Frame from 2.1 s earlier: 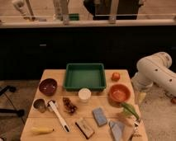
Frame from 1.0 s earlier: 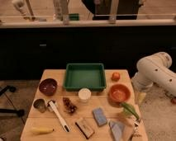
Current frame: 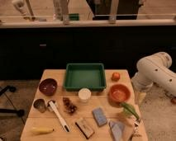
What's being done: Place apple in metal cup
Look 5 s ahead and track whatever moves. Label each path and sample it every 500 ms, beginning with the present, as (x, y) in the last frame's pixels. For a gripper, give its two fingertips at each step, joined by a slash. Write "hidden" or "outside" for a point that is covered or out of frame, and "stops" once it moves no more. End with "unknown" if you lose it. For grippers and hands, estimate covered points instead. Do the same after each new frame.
robot's right gripper: (136, 104)/(130, 84) (136, 103)/(130, 84) (138, 96)/(125, 79) (135, 86)/(117, 76) (132, 84)/(115, 76) (131, 81)/(114, 75) (129, 79)/(113, 75) (127, 77)/(112, 74) (125, 76)/(109, 75) (122, 75)/(107, 75) (122, 76)/(107, 76)

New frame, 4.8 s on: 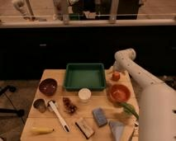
red apple: (116, 77) (116, 77) (116, 77) (116, 77) (118, 76) (118, 74) (116, 74) (112, 74) (109, 75) (108, 75) (103, 75)
robot's right gripper: (122, 76)/(107, 75) (123, 77)/(108, 76) (122, 78)/(108, 77) (118, 78)/(111, 78) (117, 77)/(116, 77) (118, 76)/(117, 76) (115, 75)/(114, 75) (112, 75)/(111, 75) (109, 76)/(108, 76) (107, 76)/(106, 76) (107, 76)/(106, 76)

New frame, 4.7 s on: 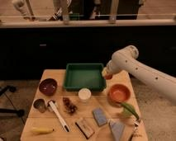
red apple: (108, 75) (100, 75) (92, 74) (82, 75) (71, 77) (62, 79) (58, 83) (58, 83) (54, 84) (42, 87) (35, 92)
robot's right gripper: (107, 76)/(106, 76) (105, 76)/(104, 76) (91, 75)/(91, 75) (80, 75)/(79, 75) (71, 77)/(70, 78) (63, 80)/(62, 81) (57, 83)/(57, 84) (57, 84)/(56, 84) (55, 85)/(54, 85) (42, 88)/(41, 88) (33, 94)/(31, 95)

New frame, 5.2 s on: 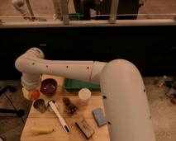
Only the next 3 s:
red apple: (34, 94) (36, 96) (37, 98) (39, 99) stops
robot's right gripper: (33, 96)/(32, 97) (36, 100)/(35, 101) (37, 100)/(36, 101) (37, 101)/(36, 102) (40, 99)/(33, 105) (44, 95)/(28, 109) (44, 94)/(28, 110)

